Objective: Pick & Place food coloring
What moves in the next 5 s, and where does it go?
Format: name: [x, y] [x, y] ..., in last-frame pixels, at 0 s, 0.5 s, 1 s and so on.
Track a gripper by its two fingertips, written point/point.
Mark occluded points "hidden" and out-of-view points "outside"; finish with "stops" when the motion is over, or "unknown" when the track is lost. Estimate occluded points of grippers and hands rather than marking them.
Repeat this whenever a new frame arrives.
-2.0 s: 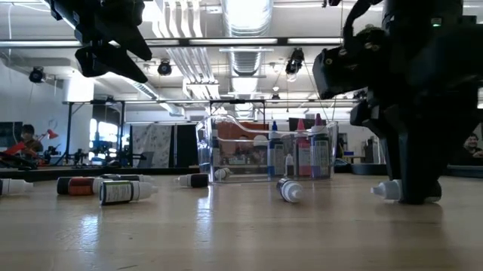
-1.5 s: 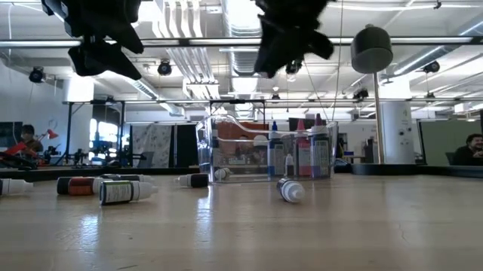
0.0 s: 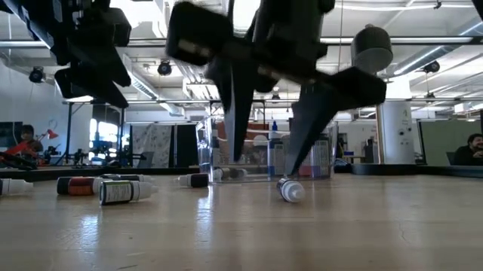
dark food coloring bottle with white cap: [291, 190] [288, 190] [292, 190] [277, 141] [262, 93] [250, 156] [246, 174] stops
white-labeled food coloring bottle: [115, 179] [115, 179] [115, 179] [115, 179] [115, 179] [115, 179] [115, 179] [115, 179] [115, 179] [114, 178] [151, 135]
robot's left gripper: [128, 99]/[132, 82] [129, 102]/[131, 85] [130, 102]/[131, 86] [130, 102]/[131, 86] [133, 98]/[135, 80] [133, 97]/[137, 77] [93, 139]/[103, 129] [104, 171]/[117, 168] [110, 184]/[122, 183] [132, 185]/[136, 184] [155, 145]/[156, 145]
robot's right gripper: [238, 159]/[290, 170] [269, 171]/[313, 169] [271, 194]/[316, 190] [284, 207]/[304, 205] [250, 96]/[260, 97] [247, 80]/[263, 83] [257, 61]/[284, 68] [276, 55]/[308, 63] [291, 62]/[324, 69] [325, 58]/[350, 62] [384, 54]/[401, 60]

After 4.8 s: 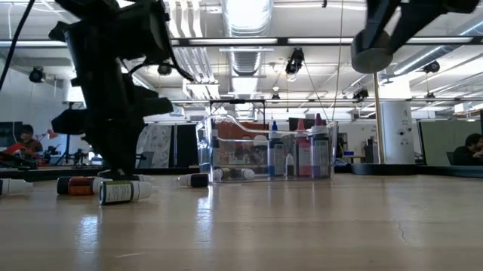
dark food coloring bottle with white cap: [244, 174] [244, 174] [249, 173] [255, 172] stops
white-labeled food coloring bottle: [114, 177] [207, 72] [235, 107] [246, 174] [246, 174] [246, 174] [246, 174] [246, 174] [246, 174] [255, 173] [260, 173]
black food coloring bottle with white cap: [192, 181] [192, 181] [192, 181] [192, 181] [192, 181] [192, 181] [192, 181] [215, 128] [242, 63] [244, 174] [241, 175]
robot's left gripper: [133, 174]/[133, 174] [223, 53]/[224, 53] [234, 77]/[245, 73] [199, 102]/[198, 98] [196, 148]/[195, 150] [200, 174]/[198, 177] [194, 184]/[192, 187] [182, 170]/[182, 170] [242, 66]/[245, 65] [203, 69]/[206, 65] [140, 148]/[149, 145]
robot's right gripper: [365, 50]/[384, 55] [390, 61]/[404, 67] [390, 62]/[405, 69] [390, 70]/[402, 74] [391, 70]/[404, 75] [390, 72]/[404, 77] [391, 74]/[405, 78] [390, 74]/[404, 78] [391, 77]/[405, 81] [391, 77]/[405, 81] [390, 89]/[404, 93]

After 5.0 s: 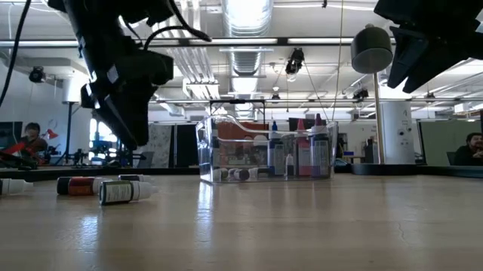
dark food coloring bottle with white cap: [137, 181] [137, 181] [137, 181] [130, 181] [208, 56] [257, 131] [272, 172] stops
white-capped food coloring bottle: [6, 187] [6, 187] [6, 187] [6, 187] [6, 187] [6, 187] [6, 187] [6, 187] [6, 187] [12, 186] [57, 183]
robot's left gripper: [140, 148]/[149, 145] [141, 168]/[151, 166] [143, 183]/[154, 183] [145, 184]/[147, 184] [220, 53]/[220, 53] [234, 60]/[243, 55] [68, 116]/[62, 111] [11, 161]/[16, 163] [8, 186]/[13, 188] [14, 194]/[17, 195] [96, 133]/[96, 133]

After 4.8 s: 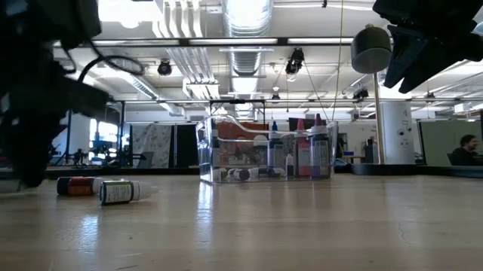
white-capped food coloring bottle: [15, 185] [121, 180] [226, 176] [269, 174] [269, 174] [269, 174] [269, 174] [269, 174] [275, 174] [301, 174] [299, 174]
black food coloring bottle with white cap: [79, 185] [79, 185] [79, 185] [79, 185] [79, 185] [79, 185] [81, 185] [166, 96] [228, 101] [233, 175] [235, 175]
robot's left gripper: [35, 186]/[36, 186] [205, 66]/[205, 65] [219, 57]/[225, 47] [110, 123]/[108, 116] [96, 164]/[95, 164] [91, 187]/[89, 191] [90, 193]/[89, 194] [165, 104]/[165, 103] [235, 75]/[242, 68] [162, 100]/[169, 93] [117, 164]/[128, 163]
robot's right gripper: [387, 88]/[400, 93] [387, 89]/[401, 94] [388, 89]/[402, 95] [390, 94]/[403, 98] [392, 99]/[404, 103] [391, 99]/[404, 103] [392, 99]/[404, 103] [392, 99]/[404, 103] [394, 100]/[407, 104] stops

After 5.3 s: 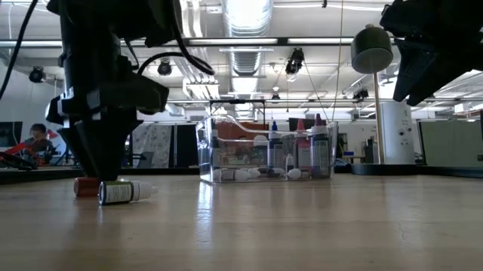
red food coloring bottle: [95, 187] [93, 187] [152, 119] [221, 125] [240, 159] stops
green-labeled food coloring bottle: [128, 192] [128, 192] [128, 192] [128, 192] [128, 192] [128, 192] [128, 192] [126, 192] [142, 166] [195, 103] [242, 120]
robot's left gripper: [103, 185]/[113, 187] [102, 196]/[108, 198] [148, 153]/[150, 153] [225, 58]/[232, 53] [212, 41]/[217, 25] [143, 124]/[156, 116] [140, 166]/[156, 164] [132, 199]/[147, 201] [142, 199]/[146, 201] [212, 66]/[215, 66] [239, 69]/[249, 65]
robot's right gripper: [396, 102]/[409, 106] [396, 102]/[409, 106] [396, 102]/[409, 106] [396, 102]/[409, 106] [398, 103]/[411, 107] [400, 106]/[413, 110] [412, 111]/[423, 114] [412, 111]/[423, 114] [415, 116]/[425, 118] [416, 120]/[427, 121] [416, 120]/[428, 122]

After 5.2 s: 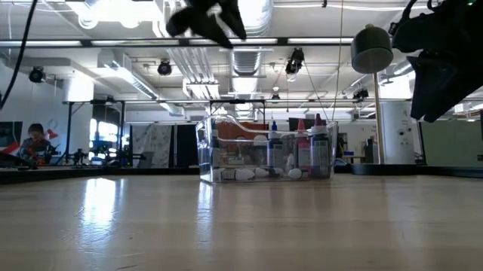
robot's left gripper: [234, 45]/[244, 39] outside outside [193, 5]/outside [166, 33]/[164, 17] [159, 42]/[154, 26] [157, 61]/[154, 43] [135, 64]/[131, 47] [120, 60]/[115, 42] [120, 64]/[115, 46] [121, 67]/[116, 50]
robot's right gripper: [415, 120]/[428, 122] [410, 108]/[423, 113] [366, 54]/[371, 71] [380, 21]/[381, 39] outside/[390, 6] outside outside outside outside stops

